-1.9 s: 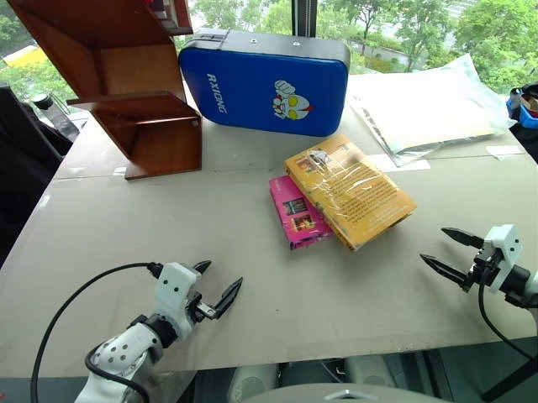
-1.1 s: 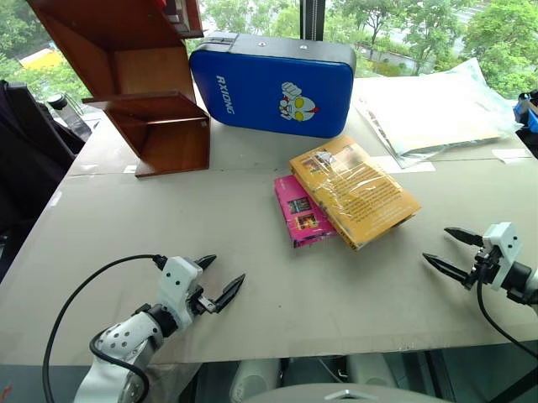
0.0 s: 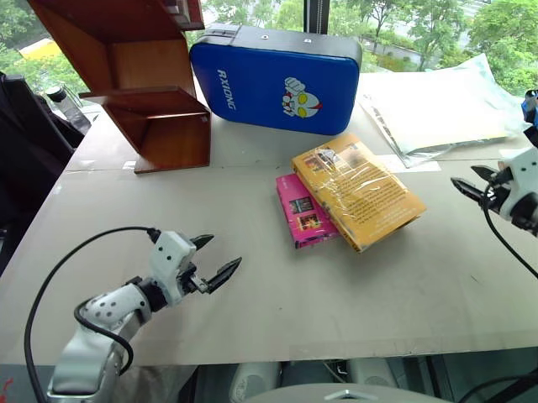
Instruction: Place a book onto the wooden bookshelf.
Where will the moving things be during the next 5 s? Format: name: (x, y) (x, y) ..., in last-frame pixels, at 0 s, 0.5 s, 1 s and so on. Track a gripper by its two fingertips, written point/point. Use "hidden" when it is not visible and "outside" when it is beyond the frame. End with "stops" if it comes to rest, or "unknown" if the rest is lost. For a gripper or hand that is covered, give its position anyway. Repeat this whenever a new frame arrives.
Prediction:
yellow book: (355, 191) (355, 191) (332, 199) (304, 209) (302, 212) (303, 211) (293, 191) (283, 170) (250, 70) (215, 41) (175, 55)
left gripper: (214, 235)/(242, 258) (228, 220)/(250, 254) (224, 224)/(243, 260) (216, 230)/(235, 267) (221, 228)/(245, 249) (274, 237)/(281, 228) (274, 222)/(281, 212) (274, 207)/(281, 196) (218, 100)/(235, 108) (173, 55)/(185, 72) (142, 58)/(150, 77)
right gripper: (471, 167)/(451, 179) (405, 166)/(398, 171) (367, 172)/(364, 175) (339, 178)/(337, 183) (347, 171)/(345, 175) (416, 200)/(412, 213) (425, 203)/(420, 236) (433, 206)/(429, 259) (426, 133)/(419, 179) (418, 97)/(409, 137) (407, 94)/(396, 130)

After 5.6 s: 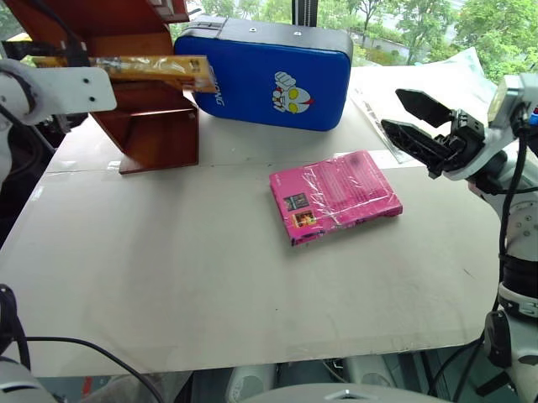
yellow book: (126, 71) (137, 72) (149, 74) (148, 75) (134, 66) (137, 59) (142, 62) (148, 66) (141, 72) (122, 71) (133, 72)
left gripper: (105, 60)/(109, 84) (140, 83)/(156, 108) (198, 118)/(229, 134) (266, 101)/(303, 114) (231, 67)/(266, 68) (225, 61)/(253, 60) (230, 71)/(265, 76) (235, 80)/(276, 92) (235, 71)/(288, 91) (193, 84)/(245, 86) (210, 97)/(259, 107)
right gripper: (395, 90)/(381, 121) (404, 134)/(387, 162) (416, 181)/(395, 208) (437, 172)/(413, 202) (437, 140)/(425, 173) (433, 132)/(421, 164) (432, 139)/(420, 171) (431, 146)/(419, 179) (430, 153)/(417, 186) (435, 153)/(421, 185) (434, 150)/(420, 183)

